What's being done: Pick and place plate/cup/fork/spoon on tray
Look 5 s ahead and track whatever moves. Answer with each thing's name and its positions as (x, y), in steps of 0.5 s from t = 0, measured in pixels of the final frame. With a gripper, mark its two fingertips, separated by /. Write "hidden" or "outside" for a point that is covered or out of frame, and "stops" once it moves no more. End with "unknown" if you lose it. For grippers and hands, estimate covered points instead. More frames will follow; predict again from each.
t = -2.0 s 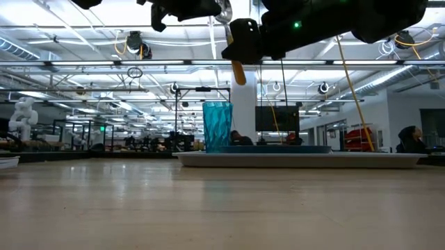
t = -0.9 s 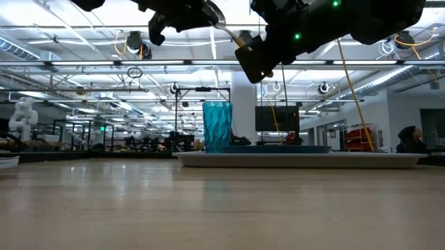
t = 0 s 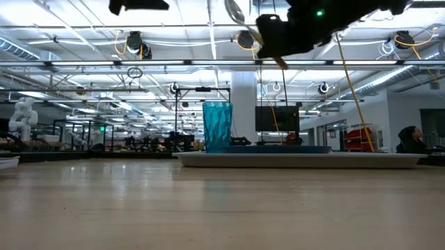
metal spoon with yellow handle: (256, 35) (316, 93) (354, 129) (367, 142) (368, 148) (367, 150) (365, 152) (364, 154) hidden hidden hidden
robot's left gripper: (172, 8)/outside (145, 15)/(151, 6) (147, 11)/(153, 1) (149, 7)/outside (149, 7)/outside (149, 6)/outside outside outside outside outside (155, 5)/outside
robot's right gripper: (261, 56)/(264, 56) (322, 101)/(325, 101) (361, 135)/(365, 136) (368, 147)/(373, 148) (372, 154)/(378, 155) (371, 157)/(377, 157) (368, 158)/(374, 159) (361, 157)/(373, 157) (352, 145)/(364, 147) (305, 78)/(309, 86) (307, 65)/(307, 66)

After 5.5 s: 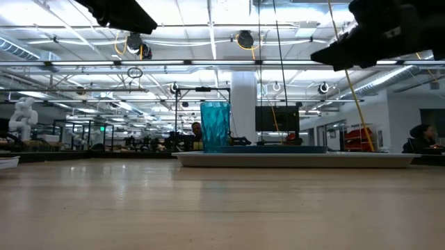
robot's left gripper: (152, 31)/(157, 27) (148, 37)/(153, 33) (151, 38)/(155, 34) (151, 37)/(155, 33) (151, 36)/(155, 33) (151, 37)/(156, 33) (153, 44)/(155, 40) (138, 61)/(138, 60) (133, 81)/(133, 81) (119, 86)/(119, 86) (115, 64)/(115, 64)
robot's right gripper: (312, 54)/(312, 54) (332, 69)/(332, 69) (342, 45)/(342, 45) (346, 41)/(346, 41) (351, 57)/(351, 57) (358, 52)/(358, 52) (359, 63)/(359, 63) (359, 64)/(359, 64) (358, 59)/(358, 59) stops

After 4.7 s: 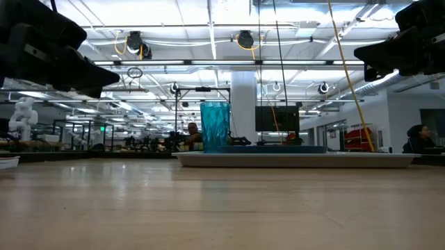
robot's left gripper: (119, 78)/(118, 78) (112, 55)/(111, 55) (103, 52)/(103, 52) (97, 50)/(97, 50) stops

